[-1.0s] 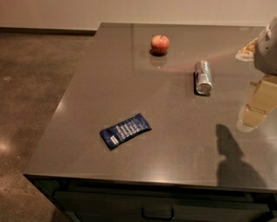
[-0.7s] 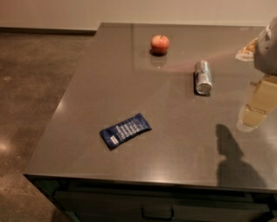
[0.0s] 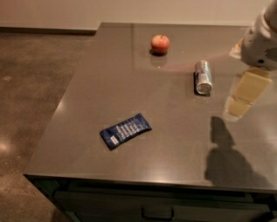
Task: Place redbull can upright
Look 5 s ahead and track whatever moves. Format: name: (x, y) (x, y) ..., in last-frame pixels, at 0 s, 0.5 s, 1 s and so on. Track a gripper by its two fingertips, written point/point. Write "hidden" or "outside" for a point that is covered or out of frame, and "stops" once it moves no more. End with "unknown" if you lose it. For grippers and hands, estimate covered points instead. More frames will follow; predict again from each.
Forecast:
robot gripper: (229, 118)/(231, 54) (210, 100)/(233, 51) (197, 84)/(241, 49) (193, 74)/(245, 51) (189, 69)/(244, 55) (186, 67)/(241, 60) (183, 68)/(235, 64) (179, 71)/(230, 68) (182, 73)/(222, 72) (190, 73)/(211, 72) (190, 69)/(207, 66)

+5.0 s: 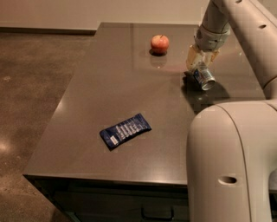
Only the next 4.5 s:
silver and blue Red Bull can: (202, 74) (194, 63) (187, 55) (181, 58) (175, 60) (174, 60) (173, 60) (172, 60) (173, 64) (174, 65)
robot gripper: (190, 69)/(207, 66) (182, 59)/(196, 55) (176, 53)/(187, 47) (170, 56)/(180, 49) (165, 59)/(174, 50) (165, 59)/(176, 49) (165, 59)/(177, 48) (166, 60)/(178, 49) (167, 64)/(180, 52) (167, 64)/(181, 54)

